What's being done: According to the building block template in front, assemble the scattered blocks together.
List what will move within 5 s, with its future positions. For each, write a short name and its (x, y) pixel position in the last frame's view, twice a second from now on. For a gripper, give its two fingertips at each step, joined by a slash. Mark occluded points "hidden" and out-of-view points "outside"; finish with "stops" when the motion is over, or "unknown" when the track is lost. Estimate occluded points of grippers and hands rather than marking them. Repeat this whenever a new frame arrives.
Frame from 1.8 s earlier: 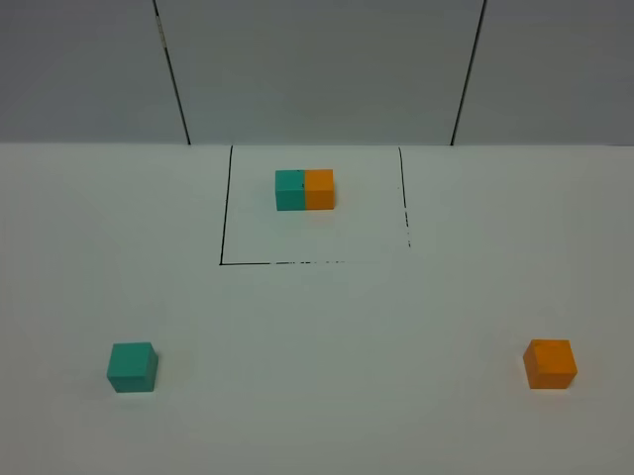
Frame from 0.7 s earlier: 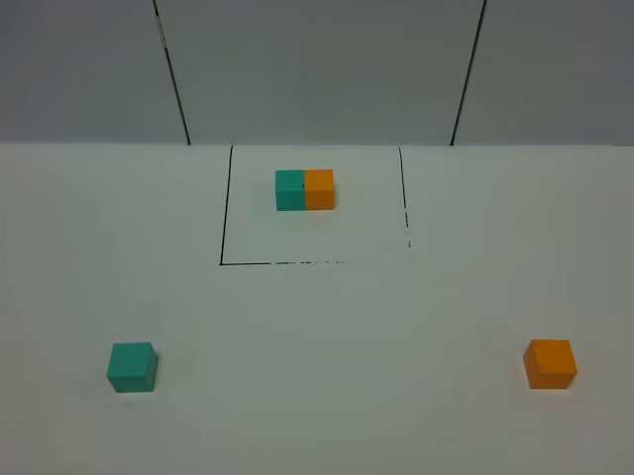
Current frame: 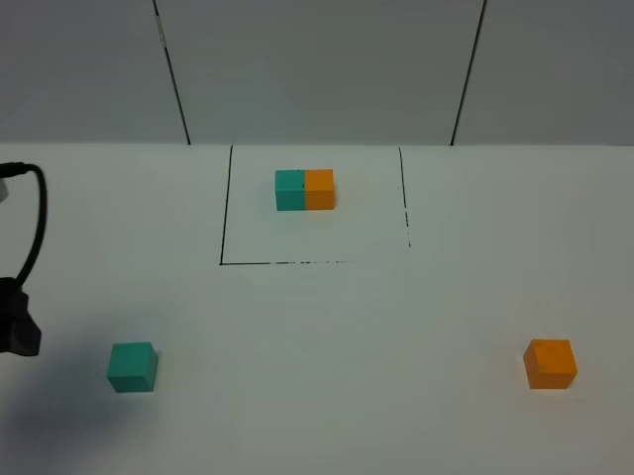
teal cube: (133, 367) (133, 367) (133, 367) (133, 367) (133, 367) (133, 367) (133, 367) (132, 367) (130, 368) (197, 336) (265, 303)
left gripper: (0, 364)/(33, 354) (28, 365)/(95, 355) (64, 371)/(156, 363) (79, 388)/(166, 380) (93, 387)/(174, 379) (98, 384)/(176, 378) (99, 383)/(173, 379) (101, 385)/(166, 382) (108, 395)/(152, 394) (182, 353)/(208, 370) (257, 311)/(264, 345)

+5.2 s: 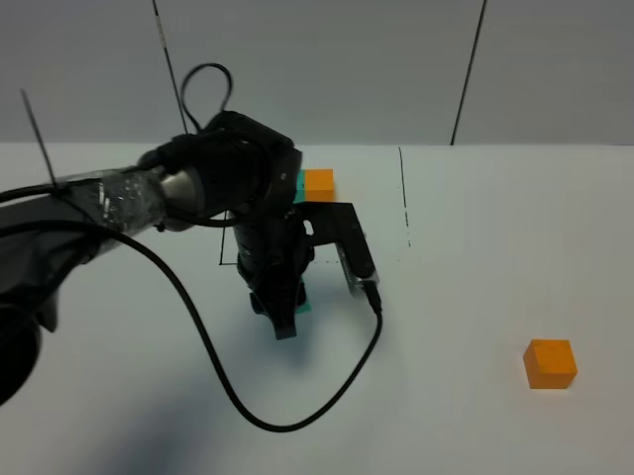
teal cube: (292, 290) (341, 319) (347, 318) stops
left gripper: (286, 294)/(286, 335) (335, 322)/(334, 362) (339, 321)/(338, 361) (339, 321)/(338, 361) (340, 316)/(338, 362) (339, 305)/(332, 364) (332, 300)/(319, 364) (288, 276)/(322, 333) (151, 255)/(204, 296) (20, 236)/(90, 261) outside

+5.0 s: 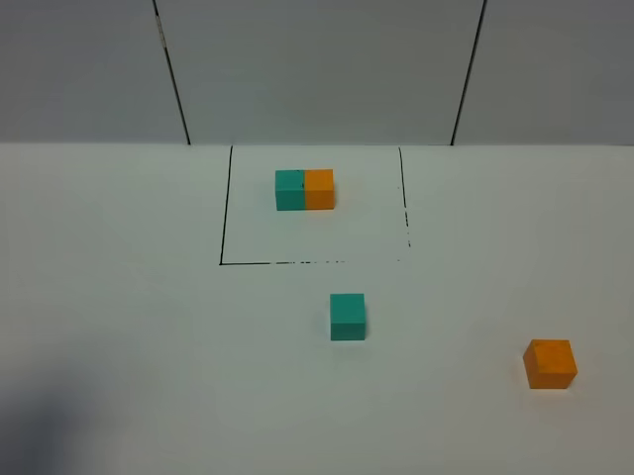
right gripper: outside outside outside outside outside outside outside outside outside (589, 361)/(632, 358) (579, 380)/(632, 375)

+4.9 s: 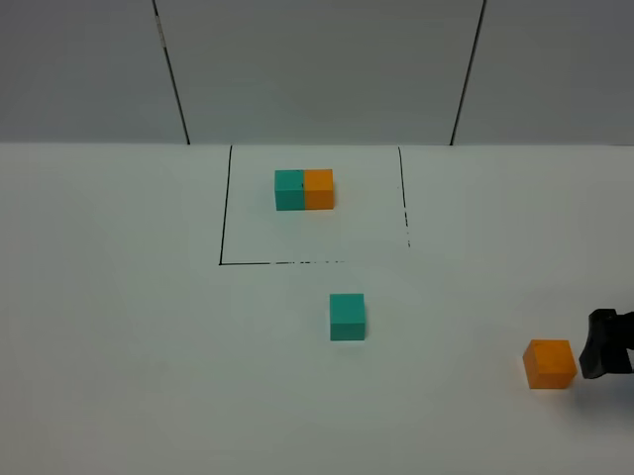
orange cube: (550, 364) (550, 364) (550, 364) (550, 364) (549, 362) (546, 354) (474, 277) (439, 284) (425, 299) (411, 308) (400, 313)
right gripper: (586, 377)/(632, 373) (557, 388)/(632, 382) (521, 378)/(617, 371) (506, 379)/(598, 379) (509, 386)/(590, 383) (525, 378)/(572, 372) (478, 314)/(489, 285) (452, 319)/(449, 282) (438, 333)/(434, 296) (424, 343)/(420, 305) (414, 350)/(409, 311)

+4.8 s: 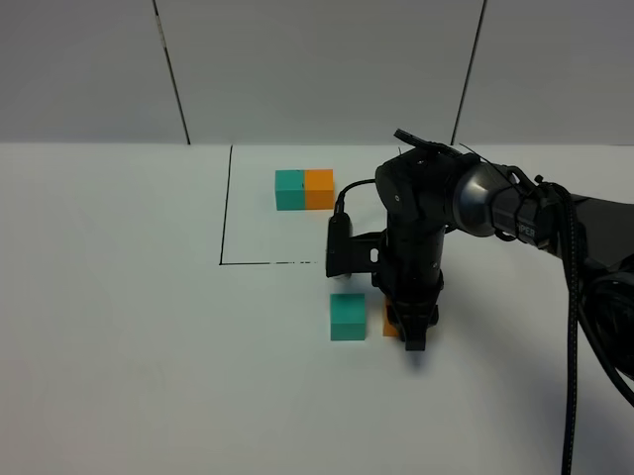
orange cube: (401, 313) (397, 313) (392, 314) (386, 314) (380, 314) stops
right gripper: (415, 349)/(410, 311) (411, 350)/(406, 311) (406, 350)/(402, 311) (399, 350)/(397, 311) (392, 348)/(393, 308) (382, 319)/(396, 279) (371, 289)/(399, 250) (498, 214)/(582, 190) outside outside outside

